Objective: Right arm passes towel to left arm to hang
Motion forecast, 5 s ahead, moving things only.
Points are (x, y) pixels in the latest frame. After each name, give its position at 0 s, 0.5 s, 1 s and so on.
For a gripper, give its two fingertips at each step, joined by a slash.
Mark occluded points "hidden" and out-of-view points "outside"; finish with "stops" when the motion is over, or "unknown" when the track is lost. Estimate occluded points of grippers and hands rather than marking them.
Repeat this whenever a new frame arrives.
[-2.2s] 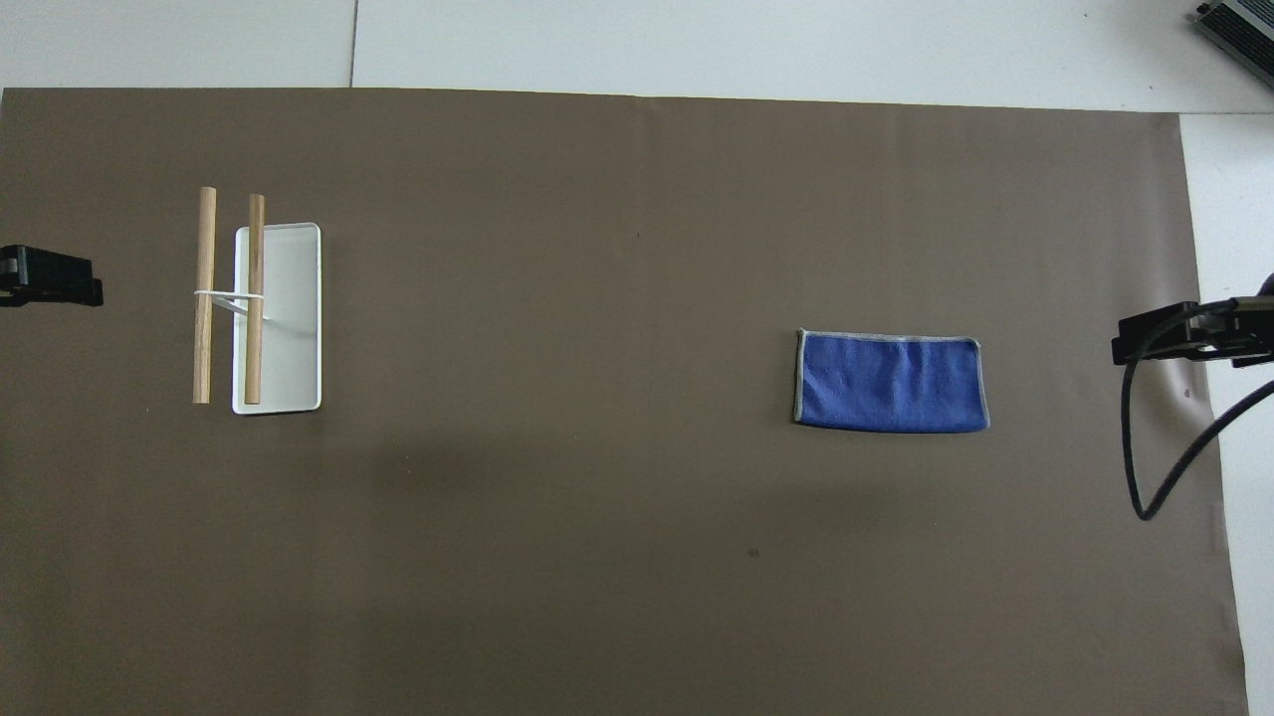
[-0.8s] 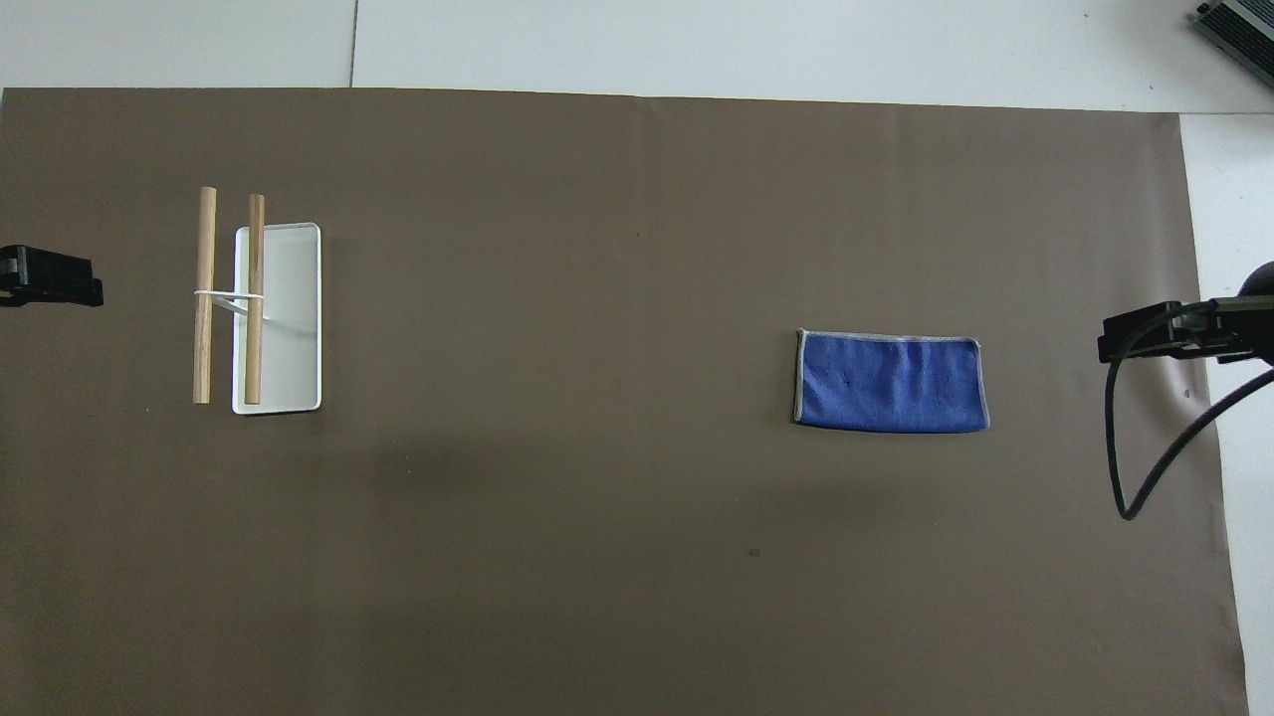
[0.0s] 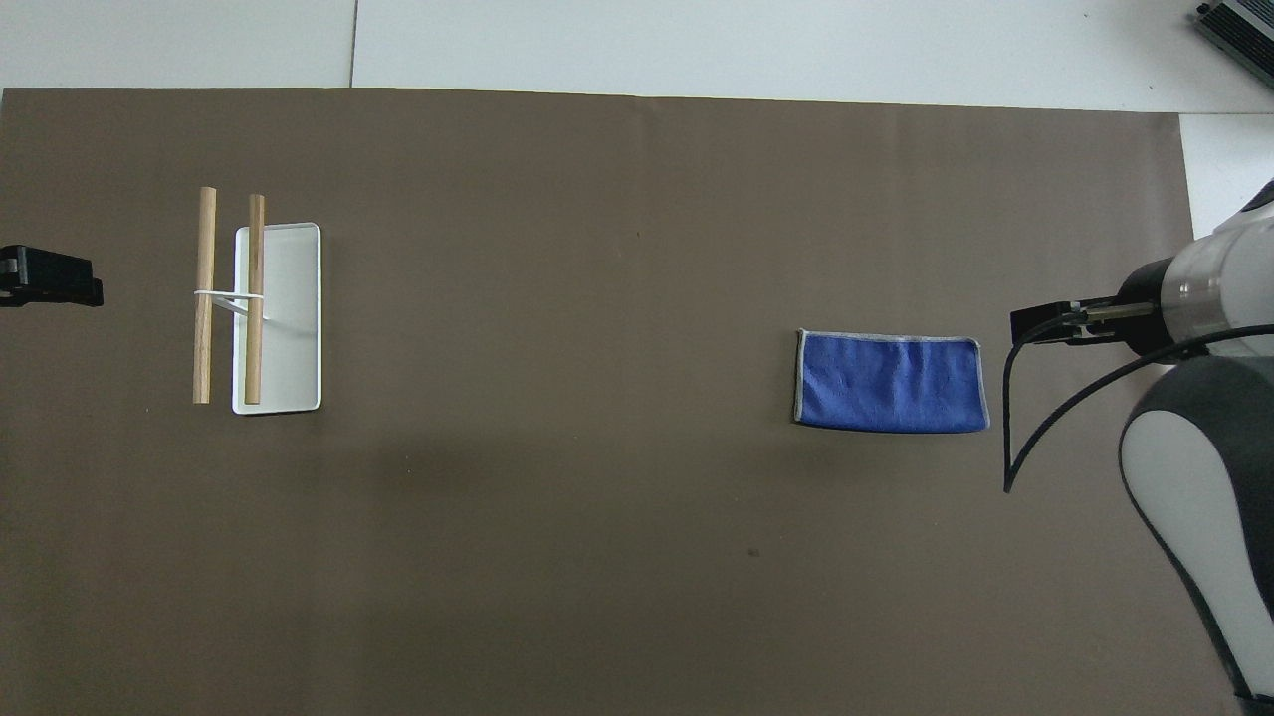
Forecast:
blue towel: (892, 382) (892, 382) (892, 382) (892, 382) (895, 379) (899, 365) (881, 333) (803, 278) (697, 238) (568, 225) (540, 223)
robot's right gripper: (1116, 328)/(1019, 332) (1008, 334)/(931, 338) (944, 359)/(877, 363) (936, 369)/(871, 373) (920, 369)/(884, 371) (914, 357)/(909, 357) (897, 320)/(891, 319) (838, 265)/(833, 263) (719, 222)/(717, 216) (594, 211)/(594, 204) (580, 209)/(579, 201)

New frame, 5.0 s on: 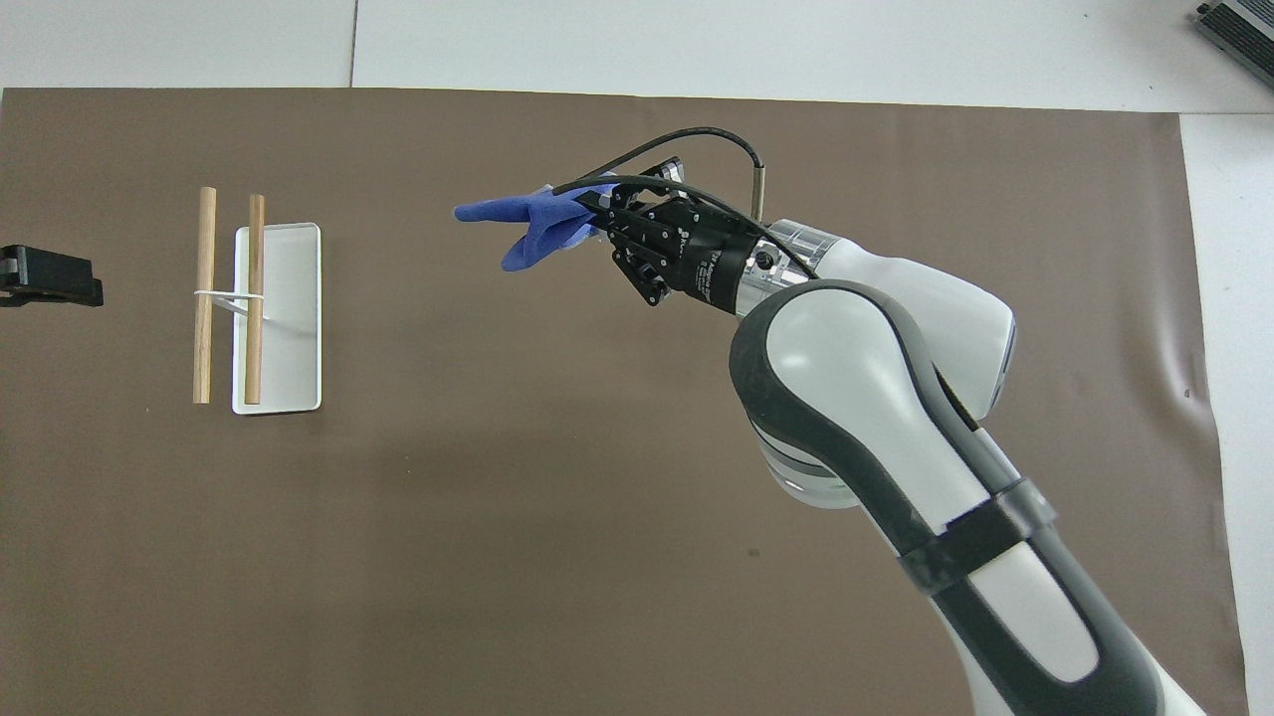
blue towel: (539, 223) (532, 232) (525, 242) (523, 245) (522, 246) (520, 251) (522, 255) (524, 256) (527, 270) (466, 245) (335, 223)
robot's left gripper: (89, 287)/outside (107, 304)/outside (228, 294)/(133, 348) (311, 232)/(277, 325) (377, 214)/(378, 312) (441, 201)/(448, 292) (459, 201)/(465, 280) (466, 238)/(466, 240) (457, 217)/(456, 219) (421, 172)/(420, 174) (295, 155)/(294, 157)
robot's right gripper: (580, 209)/(580, 201) (572, 216)/(572, 209) (564, 224)/(564, 217) (563, 229)/(562, 222) (563, 230)/(562, 222) (559, 237)/(558, 229) (561, 242)/(560, 235) (561, 243)/(560, 236) (567, 258)/(565, 243) (690, 282)/(658, 224) (877, 254)/(809, 234)

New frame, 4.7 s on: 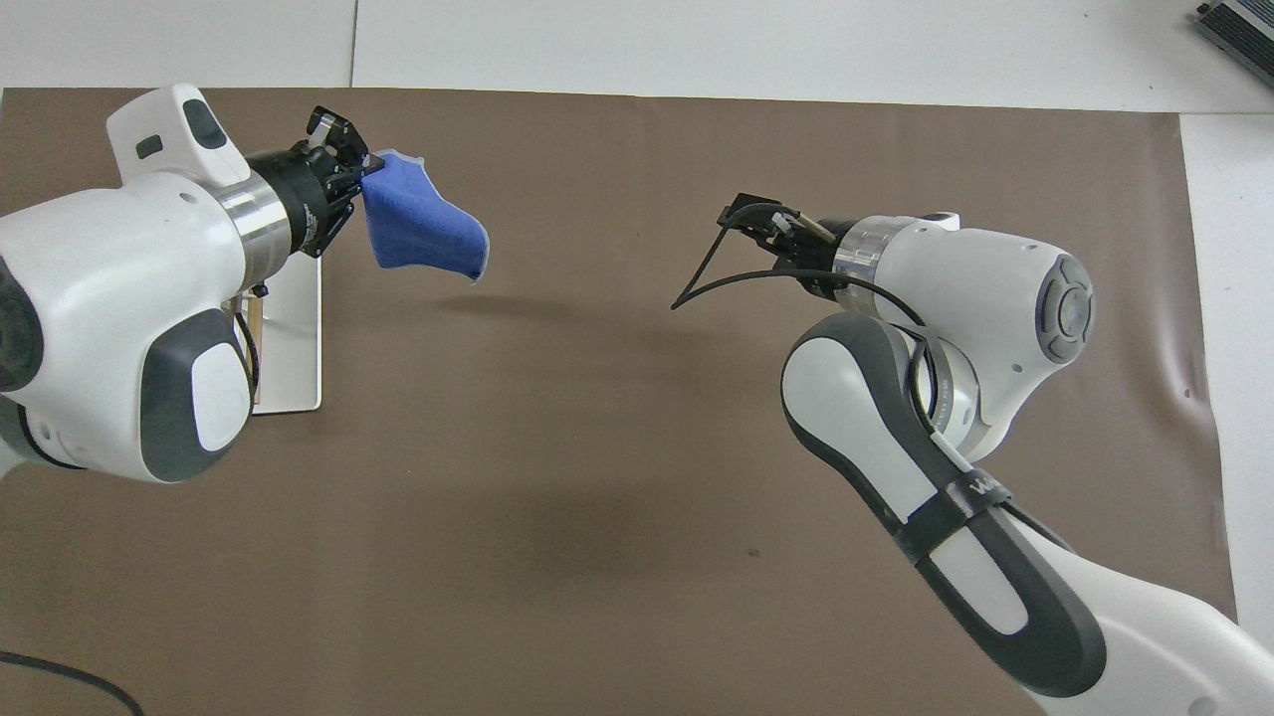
blue towel: (420, 221) (270, 224) (230, 223) (207, 241) (223, 251) (236, 252) (241, 260) stops
robot's left gripper: (370, 159)/(370, 161) (224, 160)/(224, 162) (112, 170)/(111, 172) (73, 234)/(73, 236) (104, 272)/(103, 274) (155, 278)/(154, 280) (166, 309)/(165, 311) (176, 308)/(160, 329) (148, 289)/(101, 336) (106, 232)/(55, 284) (124, 238)/(47, 285)
robot's right gripper: (783, 259)/(731, 218) (932, 254)/(856, 237) (1071, 279)/(980, 254) (1190, 327)/(1083, 302) (1189, 327)/(1081, 313) (1189, 329)/(1081, 316) (1210, 347)/(1099, 334) stops

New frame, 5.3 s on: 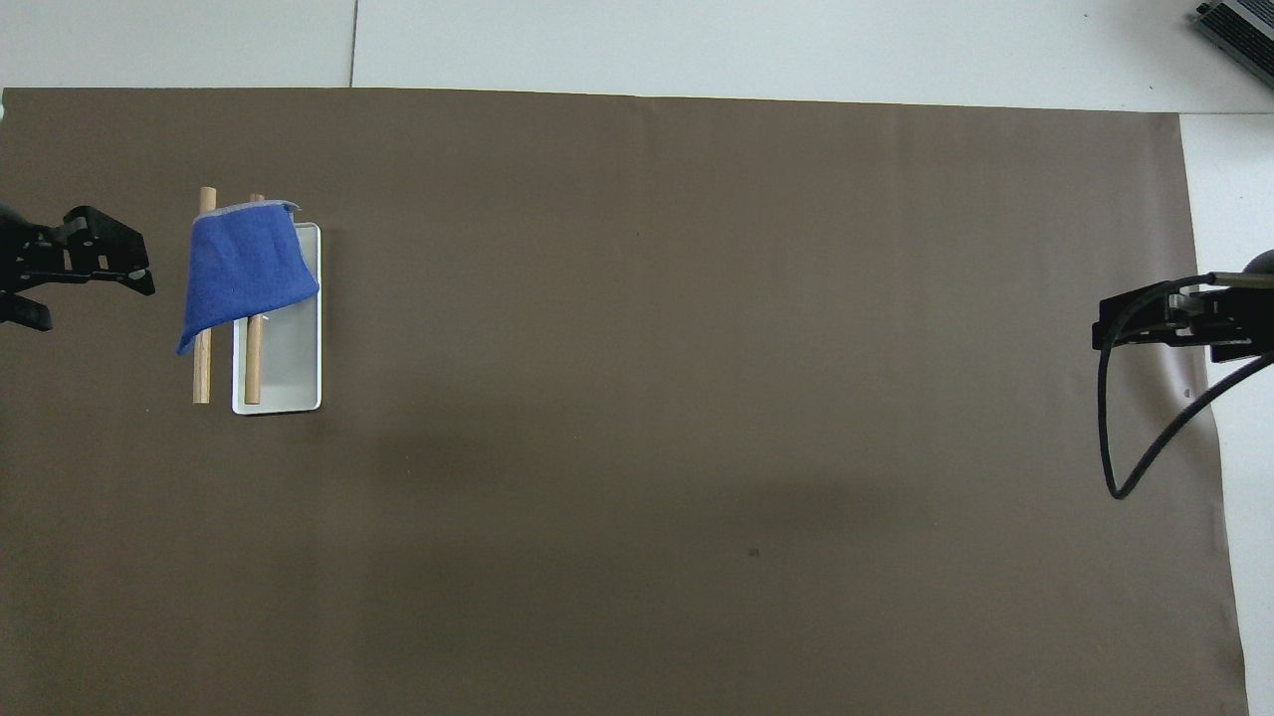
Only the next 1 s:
robot's left gripper: (144, 279)/(48, 312) (105, 295)/outside (88, 310)/outside

